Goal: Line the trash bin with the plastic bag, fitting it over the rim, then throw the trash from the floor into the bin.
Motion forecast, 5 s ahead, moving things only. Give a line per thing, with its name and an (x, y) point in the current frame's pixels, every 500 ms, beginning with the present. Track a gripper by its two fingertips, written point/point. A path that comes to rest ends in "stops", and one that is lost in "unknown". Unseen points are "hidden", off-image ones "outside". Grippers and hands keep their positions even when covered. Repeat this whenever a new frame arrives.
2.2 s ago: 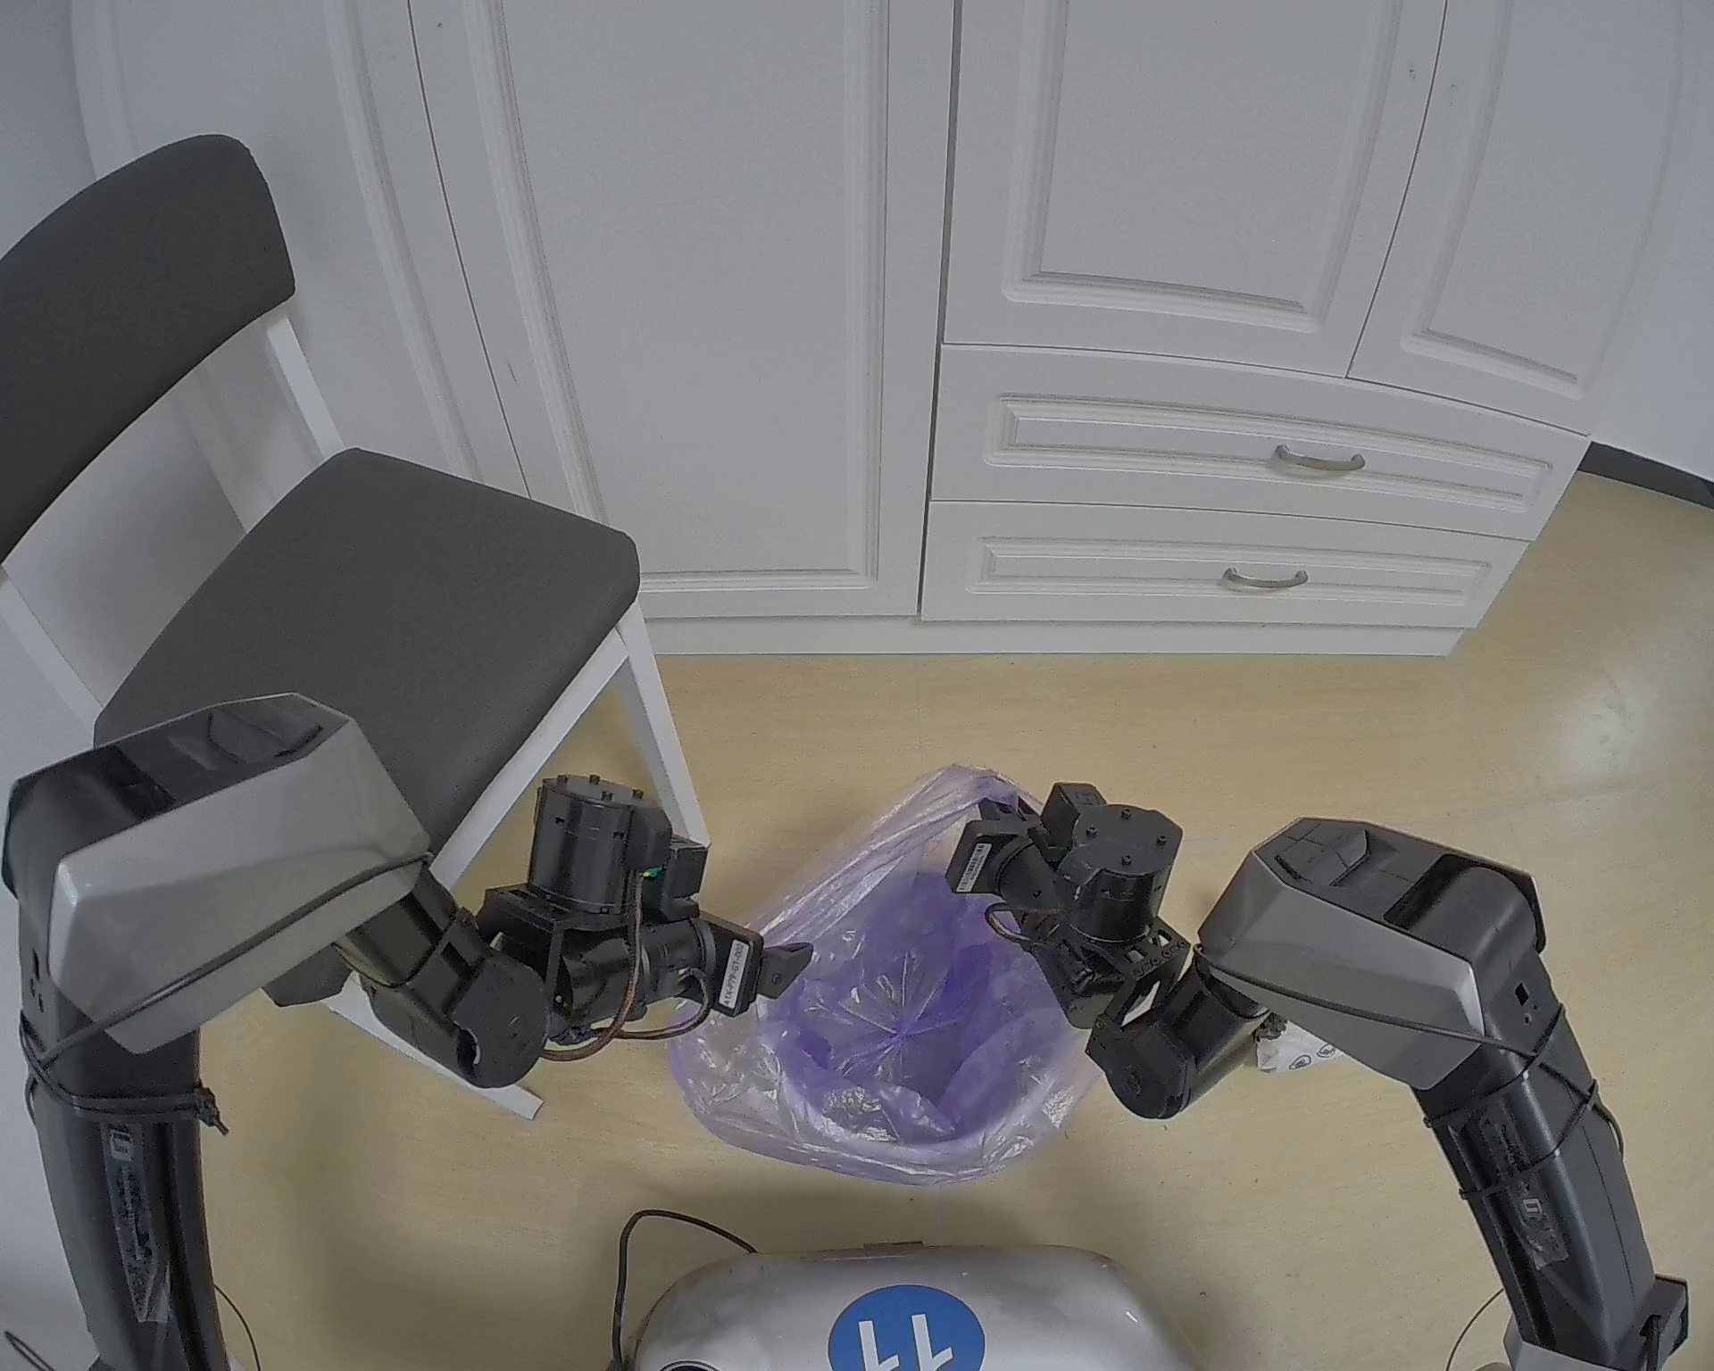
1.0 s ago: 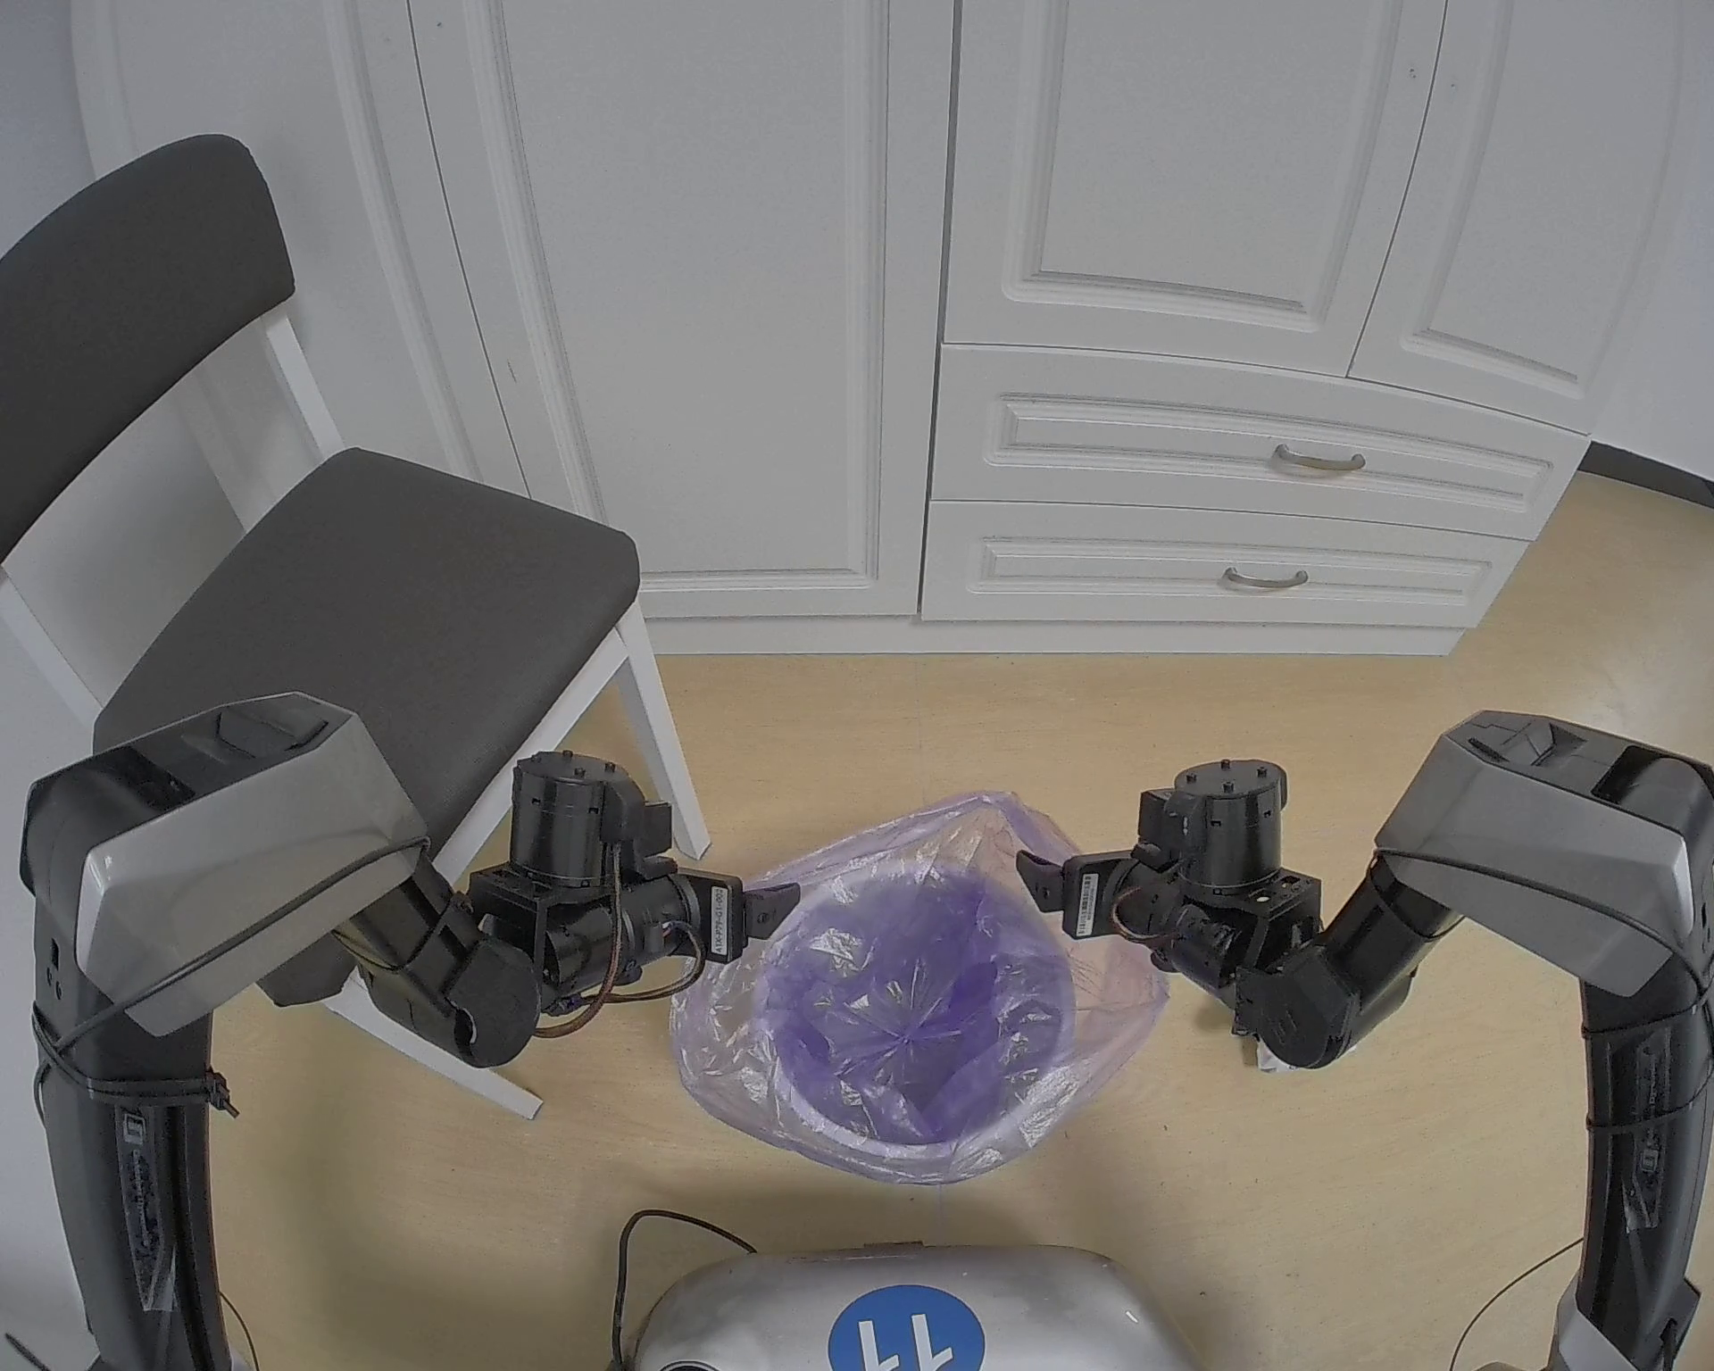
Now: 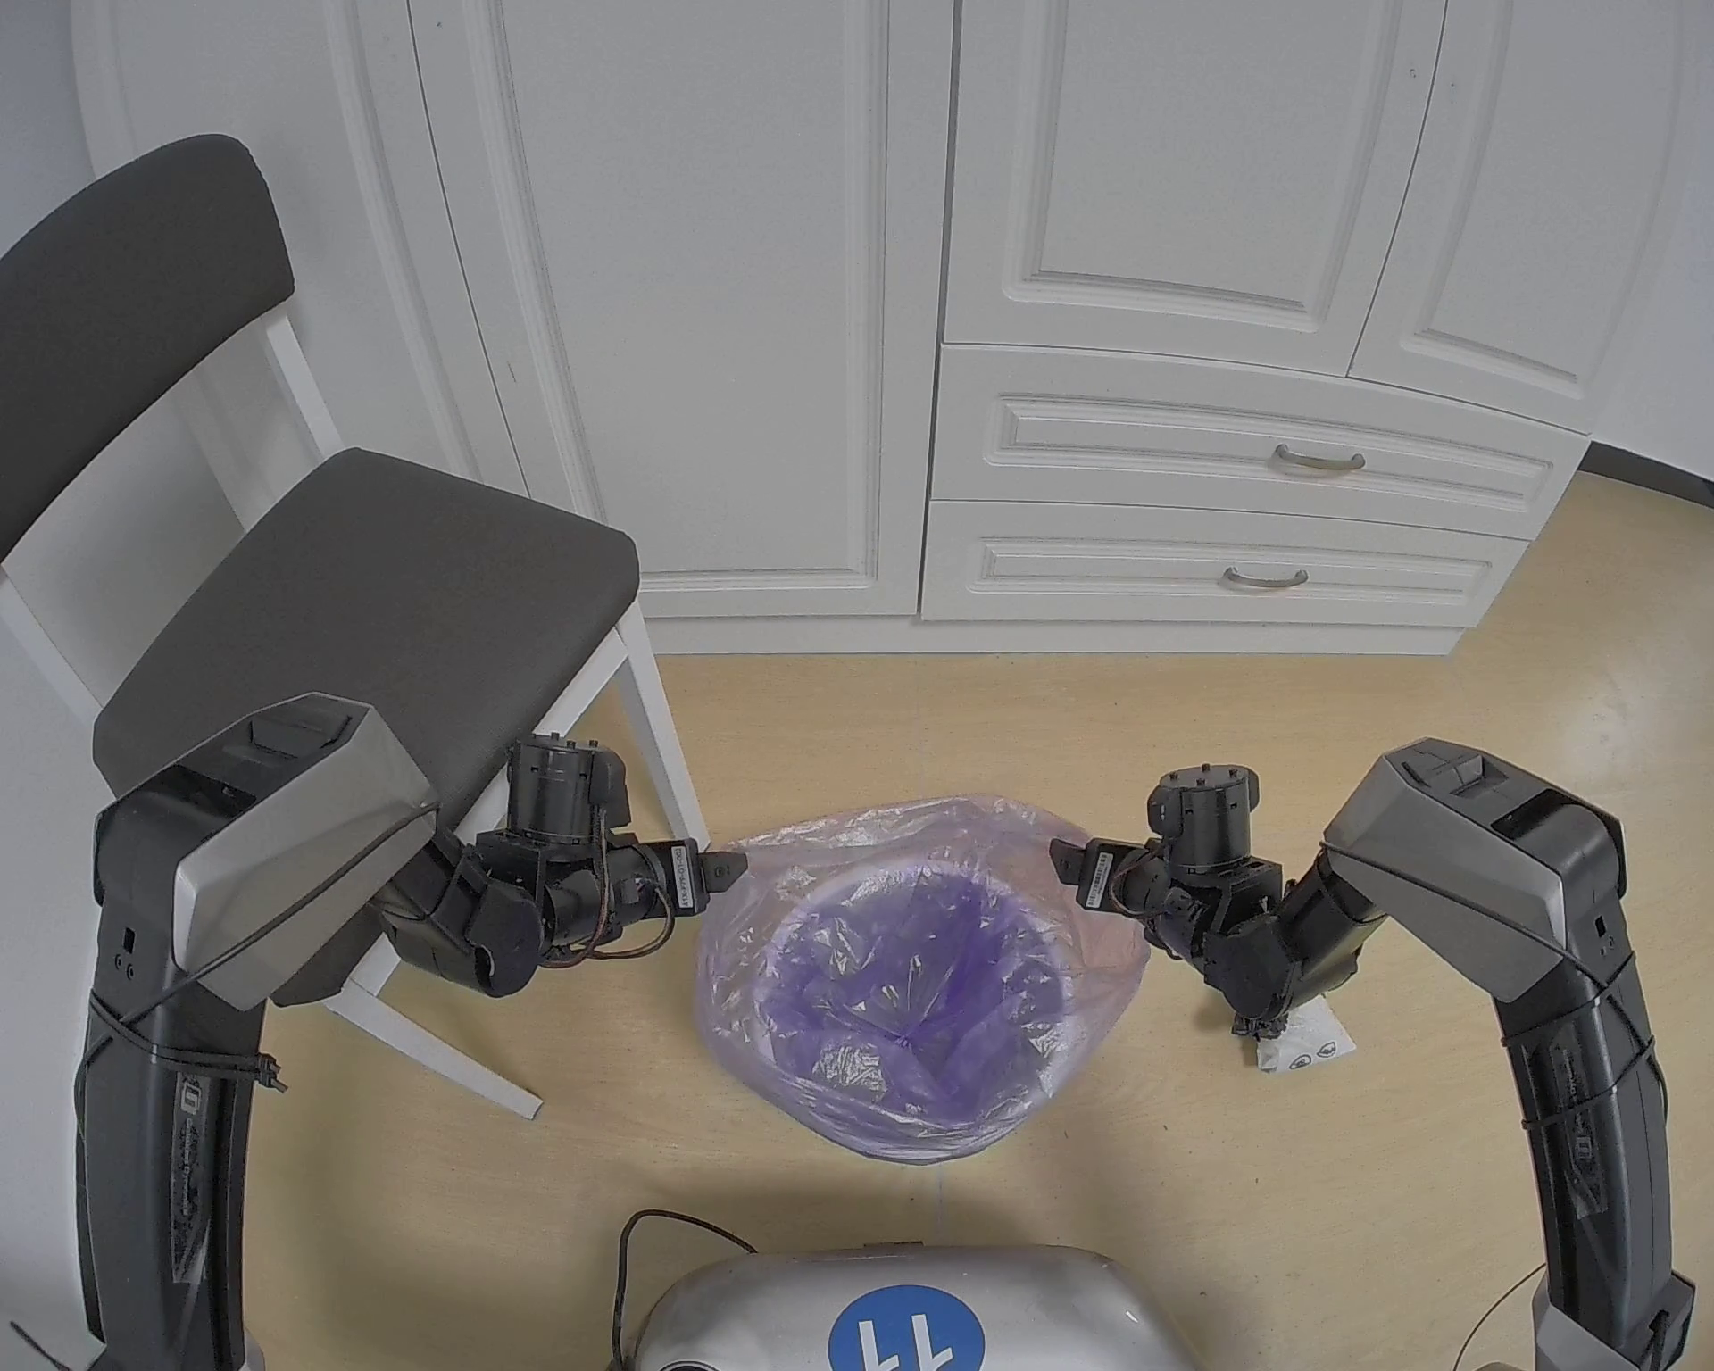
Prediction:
translucent purple plastic bag: (916, 972) (910, 1008) (914, 1008) (918, 999) (917, 1002) (920, 1004) (912, 1019) (905, 1034) stops
robot's left gripper: (634, 869)/(739, 860) (614, 918)/(722, 913) (599, 927)/(710, 924) (596, 889)/(714, 887) (597, 887)/(716, 885) (596, 890)/(714, 891) (603, 905)/(719, 907) (610, 929)/(719, 930) (608, 949)/(714, 953) (596, 926)/(706, 932) (588, 905)/(701, 911)
robot's right gripper: (1058, 849)/(1158, 862) (1067, 903)/(1167, 912) (1077, 879)/(1180, 889) (1070, 885)/(1181, 880) (1071, 916)/(1175, 911) (1111, 885)/(1215, 880) (1066, 965)/(1167, 957) (1064, 982)/(1164, 974) (1070, 981)/(1171, 986) (1098, 962)/(1206, 955) (1109, 1007)/(1216, 965)

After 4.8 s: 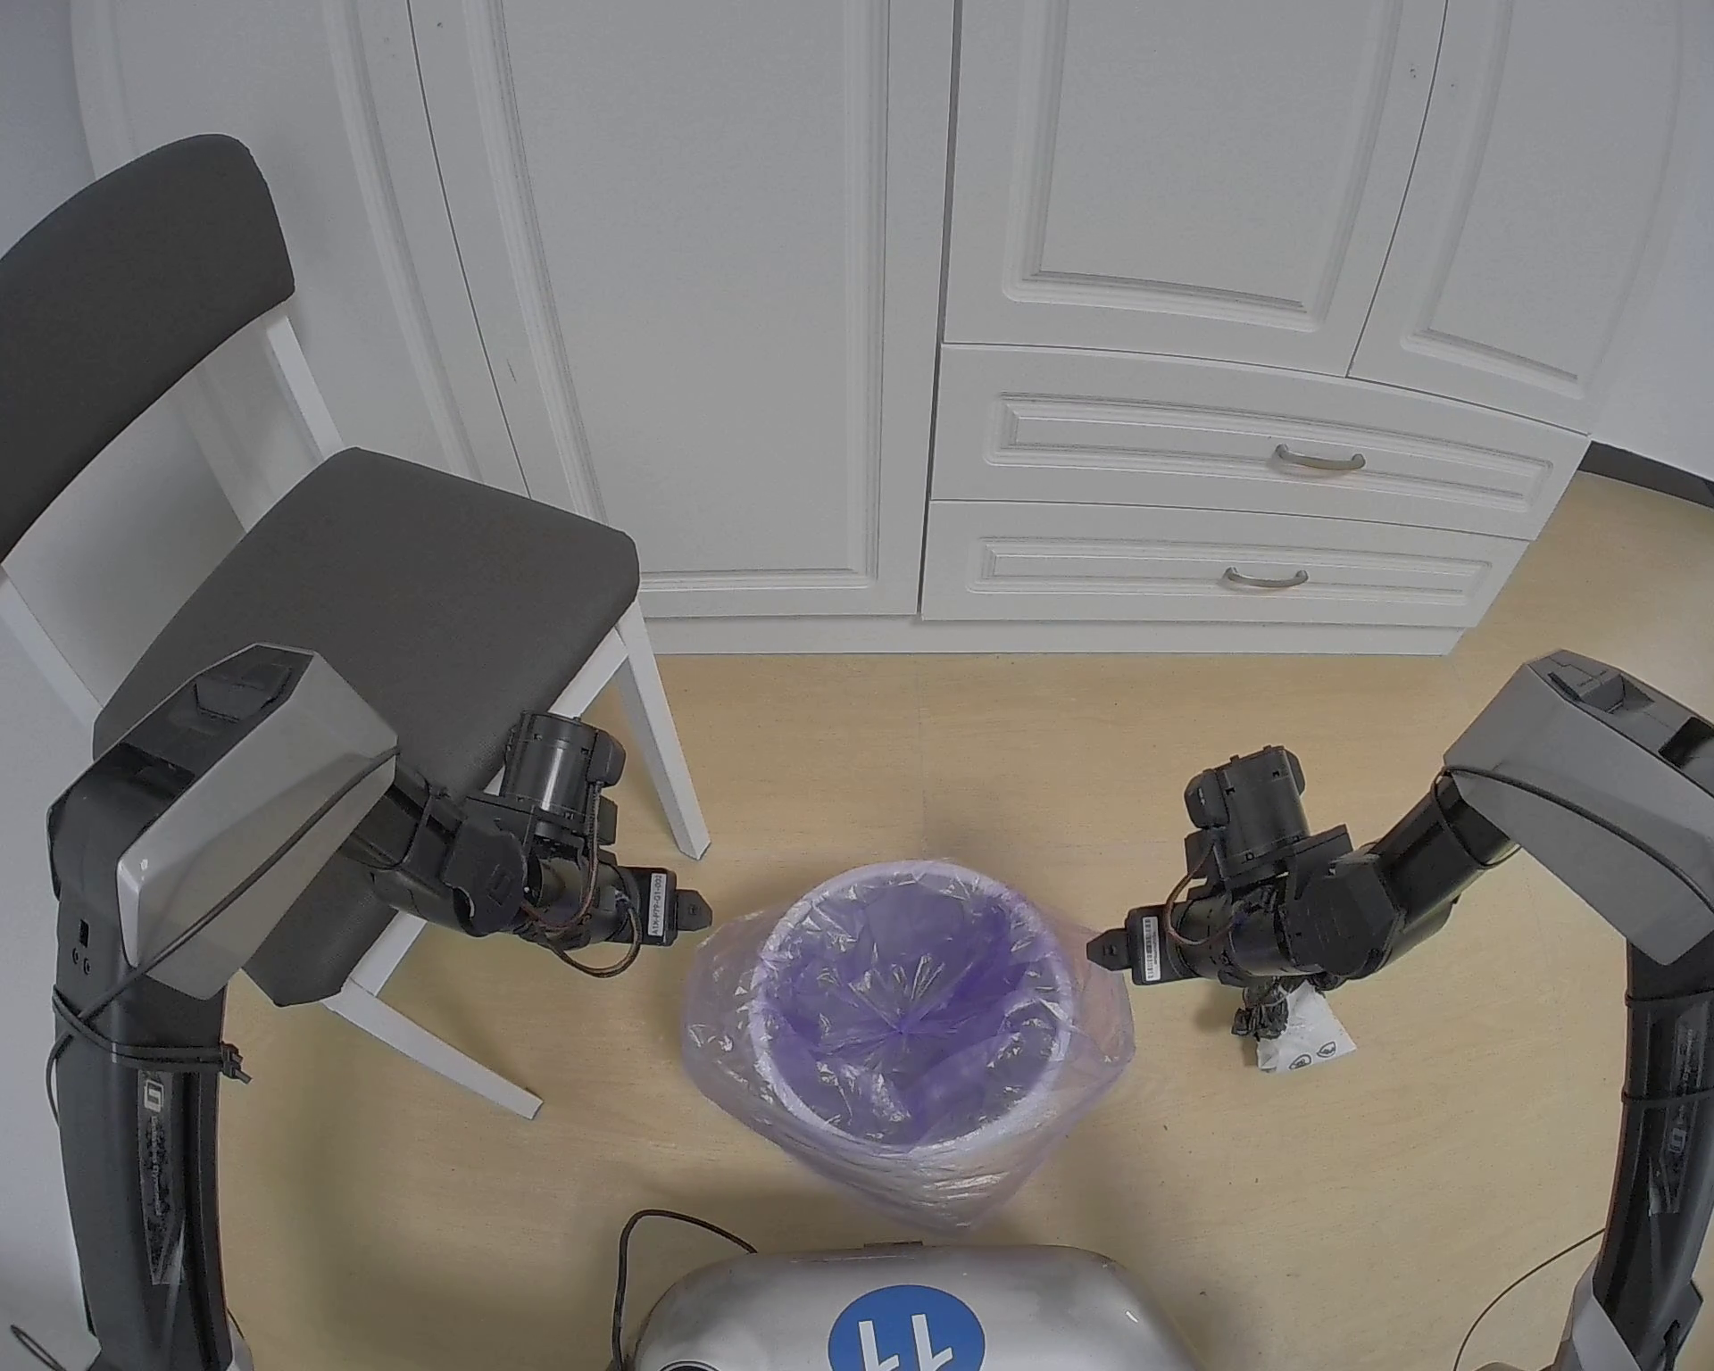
translucent purple plastic bag: (905, 1039) (905, 1039) (900, 1029) (893, 991) (853, 957) (861, 949) (870, 945) stops
round white trash bin: (910, 1012) (910, 1012) (910, 1006) (897, 976) (852, 943) (860, 935) stops
robot's left gripper: (590, 909)/(702, 915) (584, 898)/(697, 905) (578, 885)/(693, 892) (575, 877)/(689, 884) (573, 867)/(688, 872) (566, 870)/(680, 875) (557, 860)/(671, 866) (551, 857)/(664, 873) stops
robot's right gripper: (1098, 954)/(1208, 938) (1097, 1098)/(1194, 1027) (1059, 1082)/(1162, 1027) (1061, 970)/(1168, 952) (1007, 889)/(1111, 907) (1073, 915)/(1174, 910) (1068, 1019)/(1152, 973) (1039, 1089)/(1110, 1022) (1046, 1035)/(1083, 948) (1012, 1013)/(1047, 927) (1016, 957)/(1018, 953)

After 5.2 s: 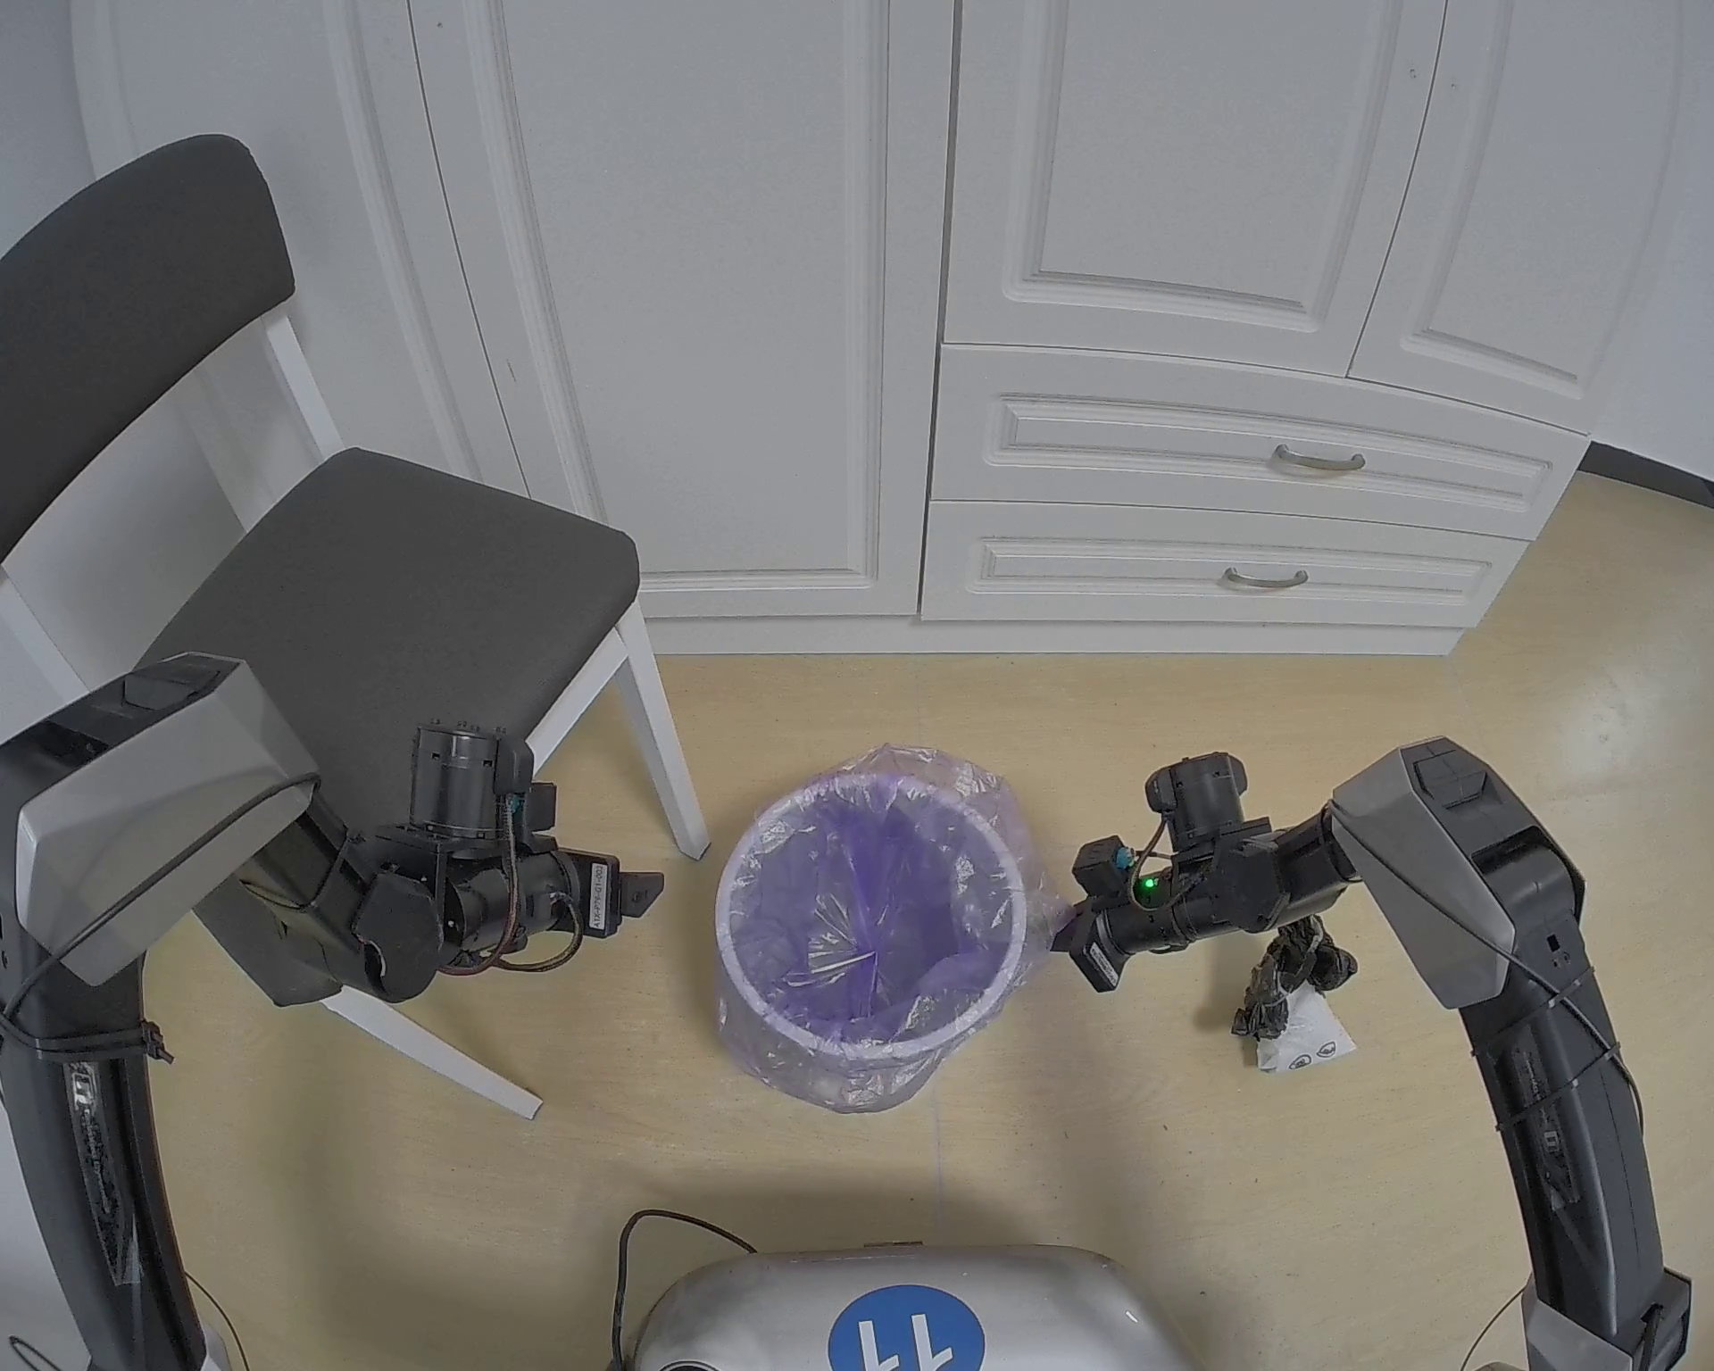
translucent purple plastic bag: (878, 927) (875, 938) (872, 945) (871, 945) (870, 945) (870, 940) (878, 939) (886, 937) (904, 944) (916, 952) (900, 951)
round white trash bin: (870, 932) (870, 932) (870, 932) (870, 932) (870, 932) (870, 929) (877, 928) (884, 927) (904, 933) (916, 941) (900, 943)
robot's left gripper: (538, 859)/(651, 877) (542, 869)/(655, 888) (546, 878)/(659, 898) (558, 894)/(668, 912) (567, 899)/(674, 913) (566, 927)/(678, 947) (590, 884)/(706, 913) (604, 878)/(715, 905) (635, 902)/(745, 931) (650, 908)/(760, 940) (611, 875)/(724, 909)
robot's right gripper: (1026, 943)/(1028, 938) (1012, 978)/(1014, 975) (1000, 1000)/(1026, 963) (1041, 1005)/(1098, 945) (1100, 955)/(1186, 939) (1092, 931)/(1179, 919) (1088, 935)/(1175, 922) (1076, 916)/(1164, 910) stops

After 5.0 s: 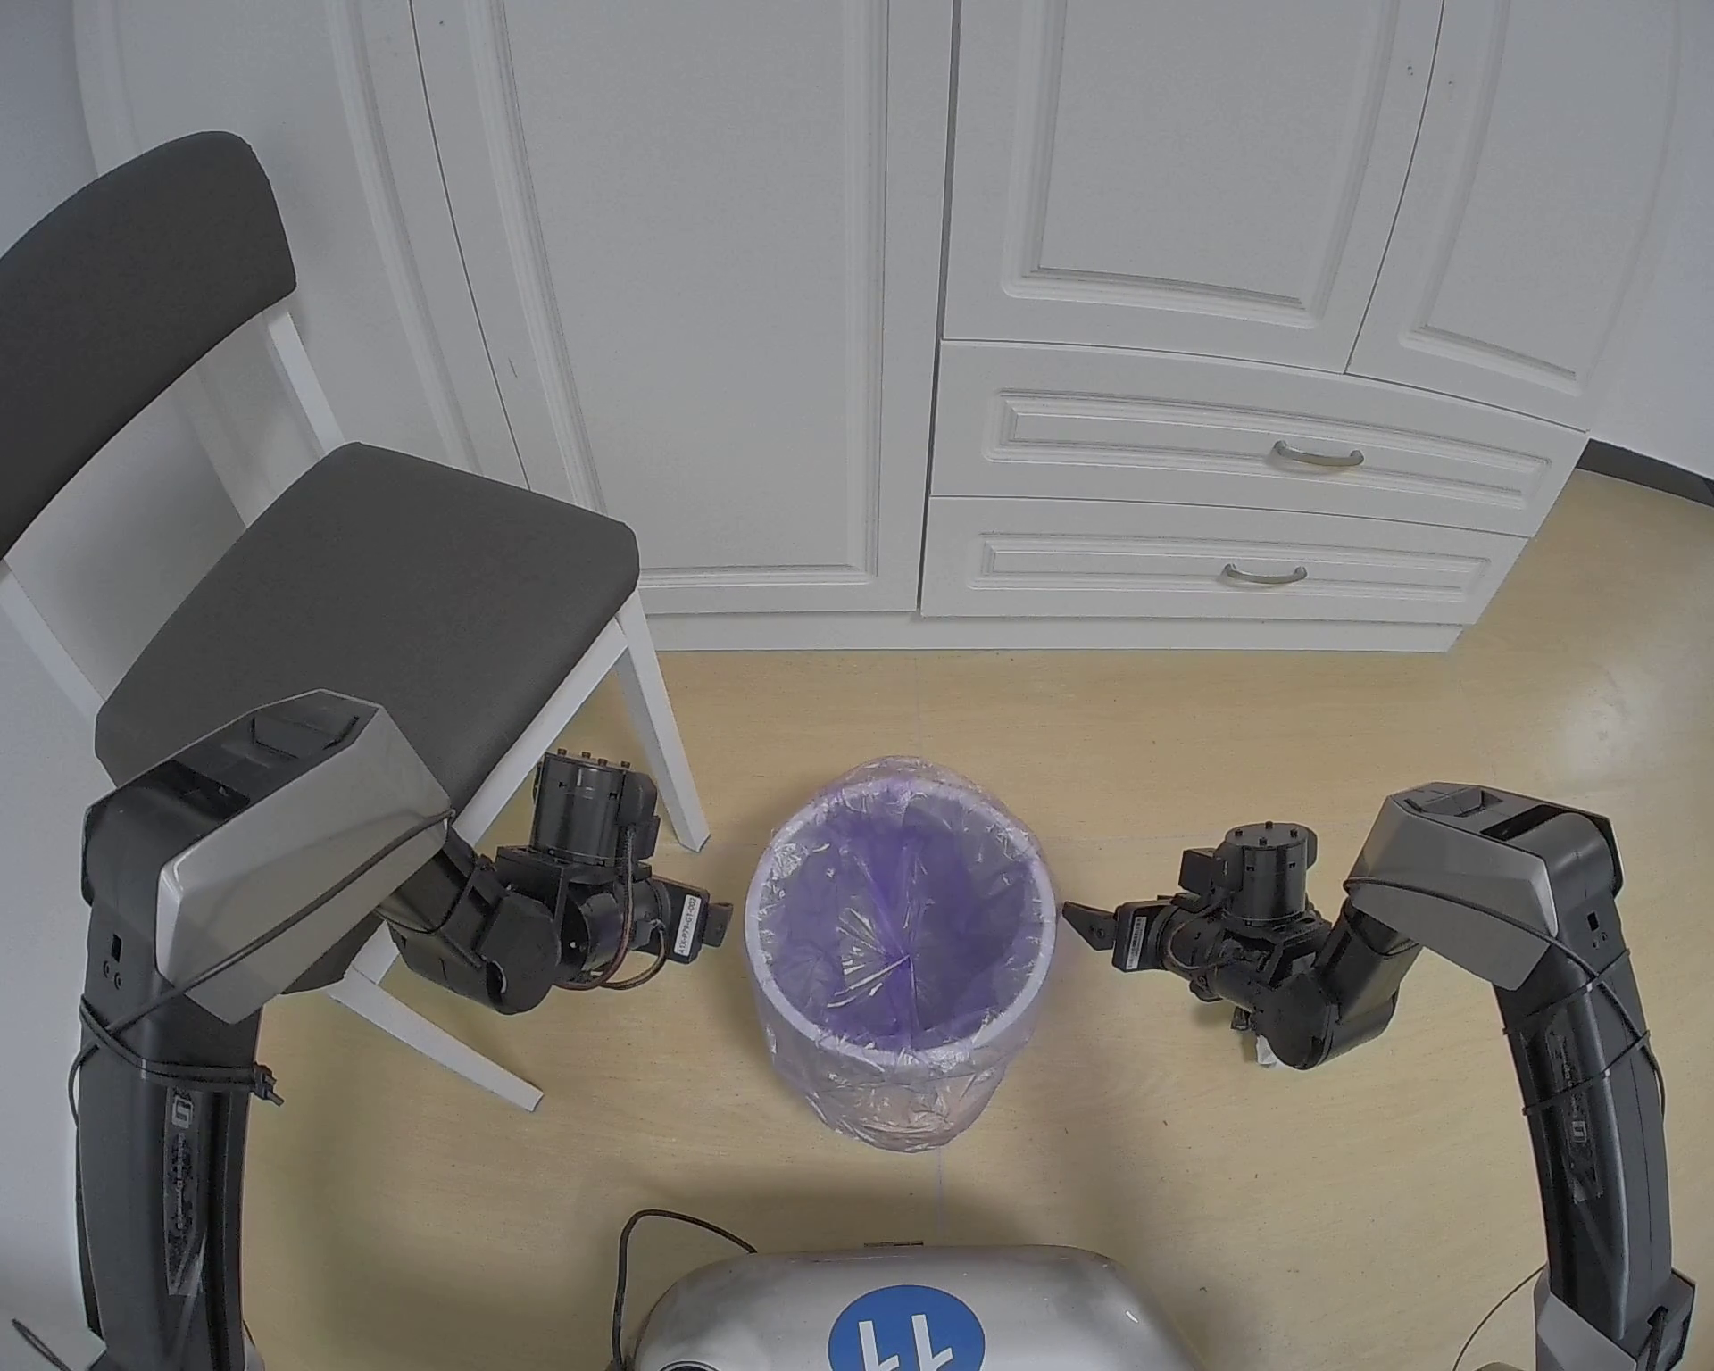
translucent purple plastic bag: (900, 951) (910, 951) (935, 967) (927, 969) (927, 969) (927, 969) (927, 969) (927, 969) (930, 971) (942, 978) (927, 983)
round white trash bin: (900, 943) (910, 943) (935, 959) (927, 961) (927, 961) (927, 961) (927, 961) (927, 961) (930, 963) (942, 970) (927, 975)
robot's left gripper: (611, 875)/(724, 909) (644, 847)/(755, 856) (674, 907)/(782, 923) (637, 894)/(745, 915) (629, 889)/(737, 909) (629, 890)/(737, 910) (631, 884)/(744, 908) (641, 880)/(752, 902) (668, 898)/(776, 922) (686, 936)/(788, 964) (625, 893)/(733, 931)
robot's right gripper: (1071, 910)/(1159, 903) (1070, 879)/(1158, 881) (1072, 866)/(1160, 869) (1081, 935)/(1172, 932) (1058, 925)/(1149, 940) (1050, 922)/(1139, 941) (1069, 891)/(1159, 891) (1078, 911)/(1168, 901) (1135, 844)/(1223, 841) (1148, 834)/(1237, 832) (1159, 886)/(1249, 878)

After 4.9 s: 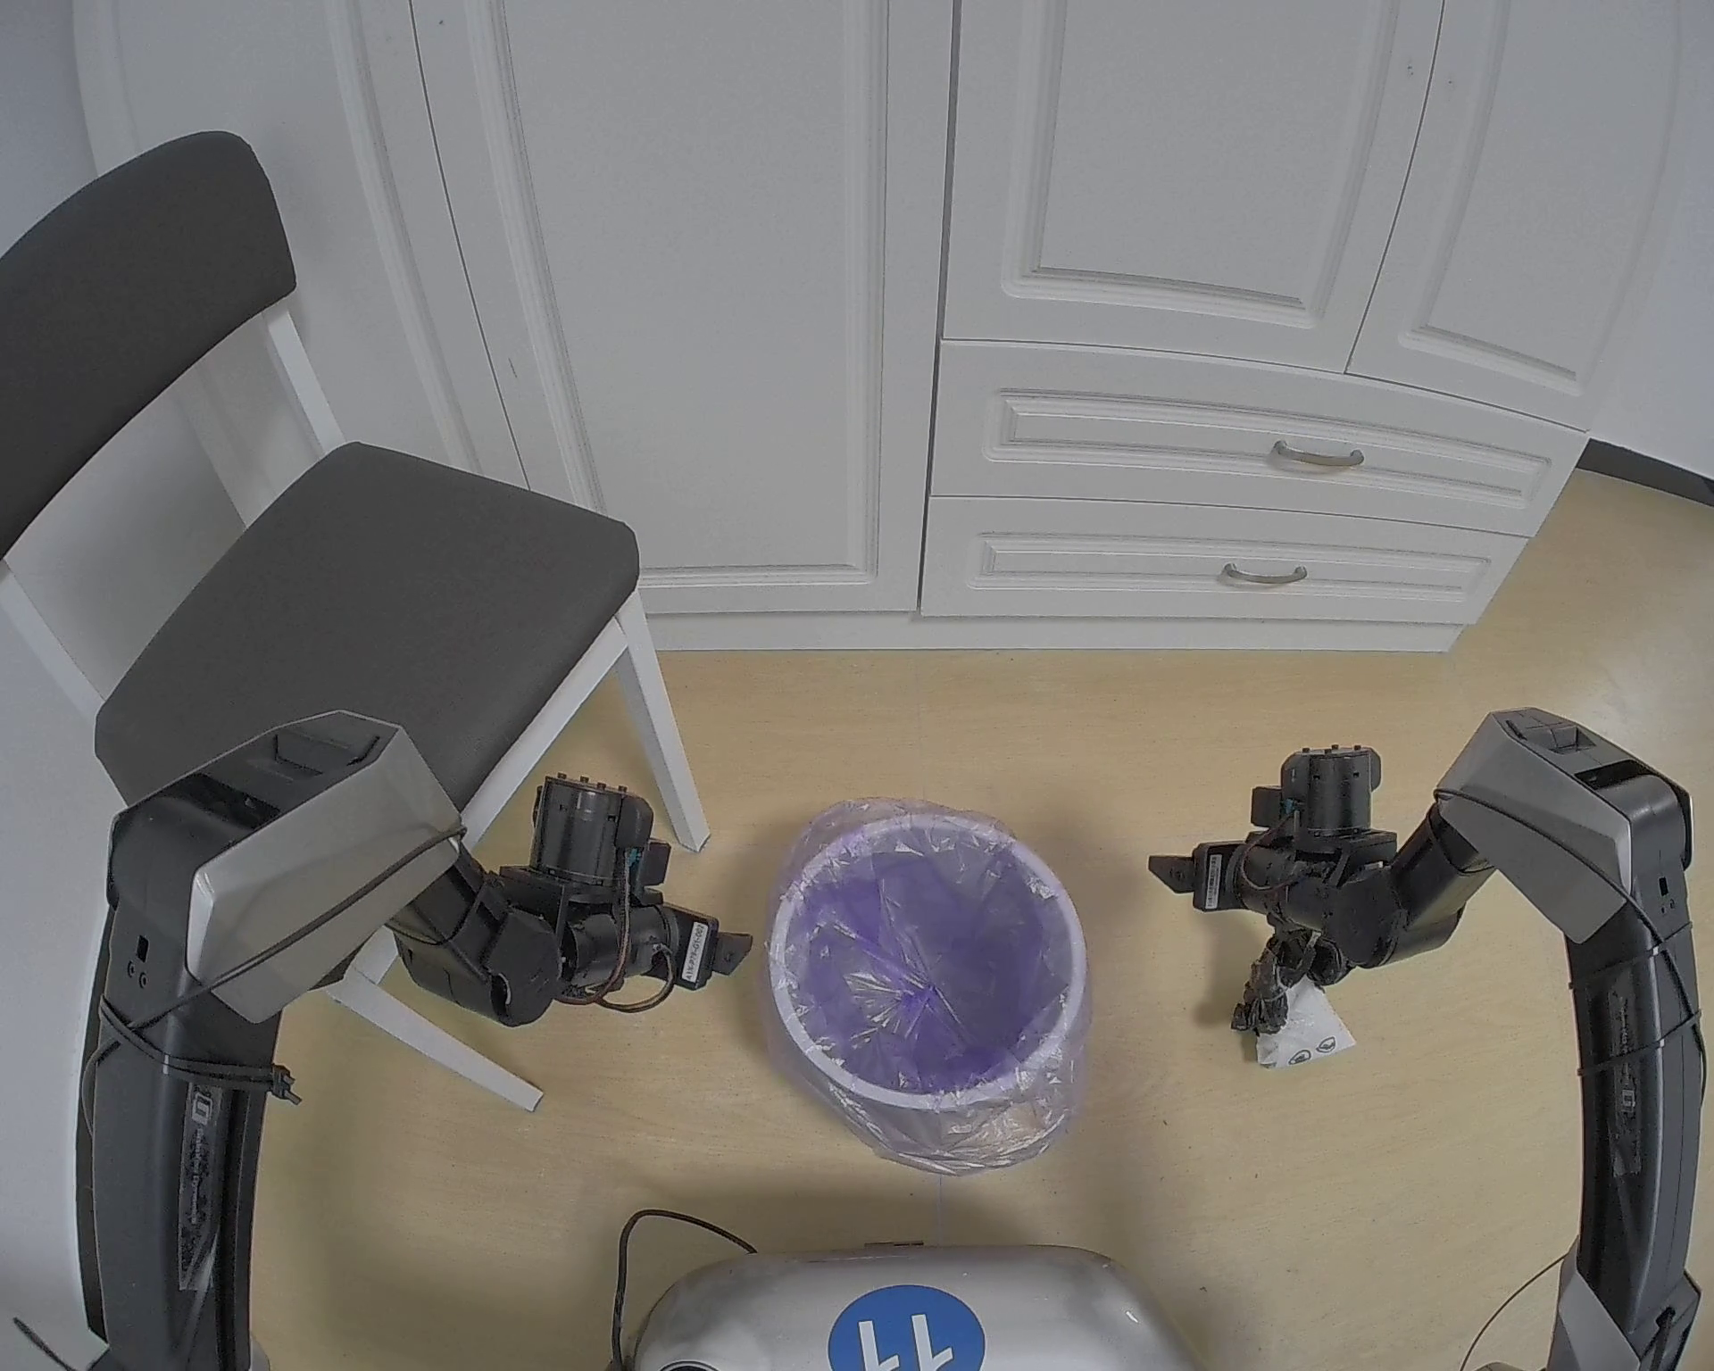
crumpled black plastic and white paper trash: (1296, 988) (1296, 988) (1296, 988) (1296, 988) (1296, 988) (1292, 988) (1297, 977) (1314, 934) (1341, 825) (1364, 698) (1180, 726)
robot's left gripper: (639, 906)/(745, 941) (616, 840)/(730, 880) (652, 773)/(777, 818) (655, 767)/(782, 820) (634, 739)/(765, 790) (631, 736)/(764, 789) (630, 736)/(763, 789) (629, 740)/(763, 795) (606, 711)/(753, 765) (465, 633)/(633, 668) (343, 644)/(515, 666)
robot's right gripper: (1155, 863)/(1245, 857) (1176, 865)/(1267, 854) (1223, 854)/(1309, 844) (1244, 923)/(1324, 922) (1239, 934)/(1319, 938) (1243, 960)/(1325, 962) (1279, 977)/(1288, 977) (1293, 931)/(1301, 929) (1326, 824)/(1336, 822) (1367, 690)/(1378, 687) (1143, 684)/(1155, 684)

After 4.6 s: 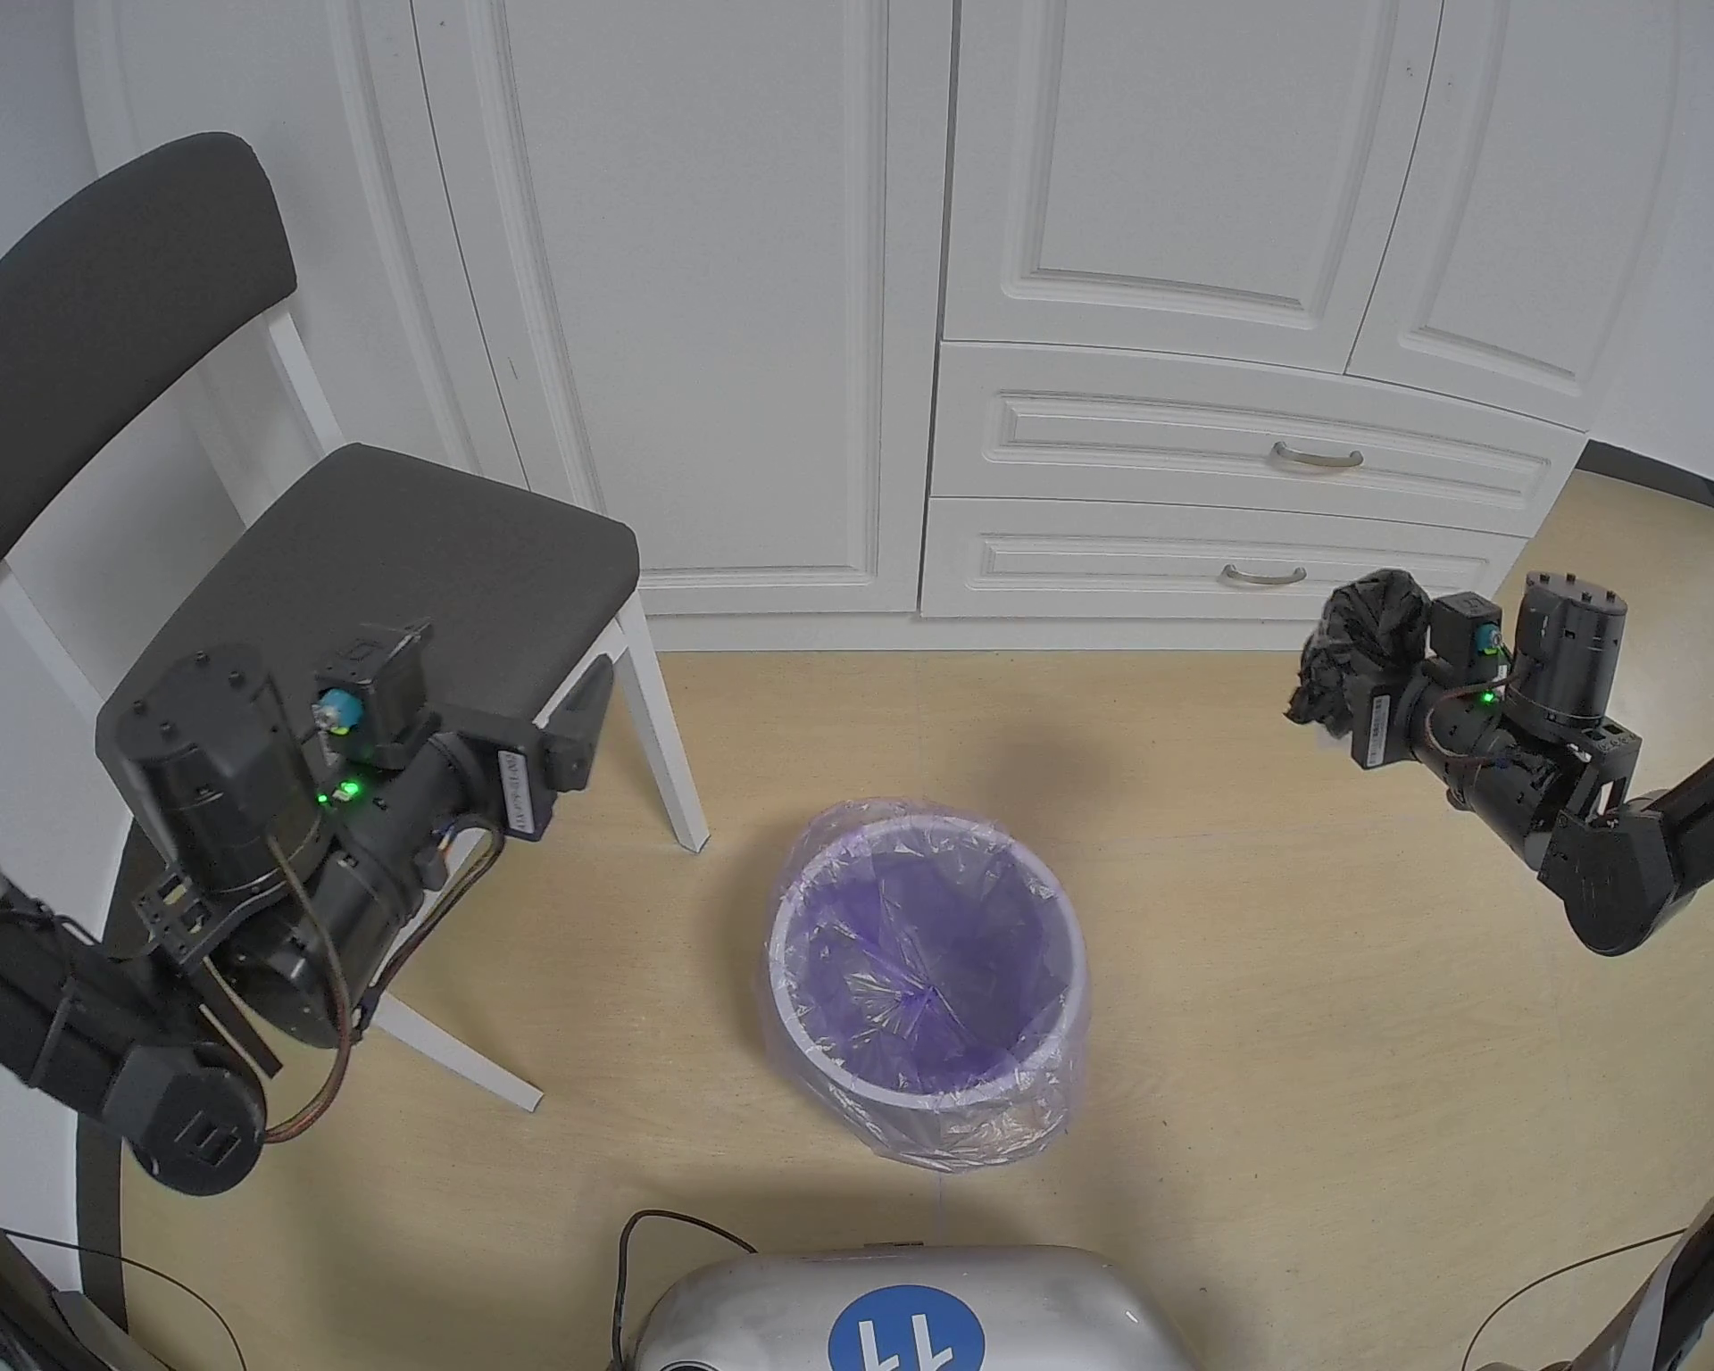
crumpled black plastic and white paper trash: (1368, 672) (1133, 739) (948, 833) (919, 937) (919, 943) (916, 944) stops
robot's left gripper: (426, 635)/(597, 667) (320, 631)/(493, 649) (169, 545)/(341, 551) (121, 538)/(288, 550) (152, 553)/(319, 586) (146, 555)/(313, 588) (147, 560)/(313, 594) (146, 560)/(313, 595) (149, 561)/(316, 596) (153, 570)/(321, 608) (161, 562)/(329, 606)
robot's right gripper: (1356, 655)/(1367, 652) (1093, 725)/(1105, 725) (937, 815)/(947, 821) (908, 915)/(917, 920) (913, 920)/(922, 926) (918, 930)/(927, 935) (908, 922)/(917, 926) (905, 948)/(914, 951) (902, 959)/(911, 961) (883, 953)/(893, 953) (893, 931)/(904, 928)

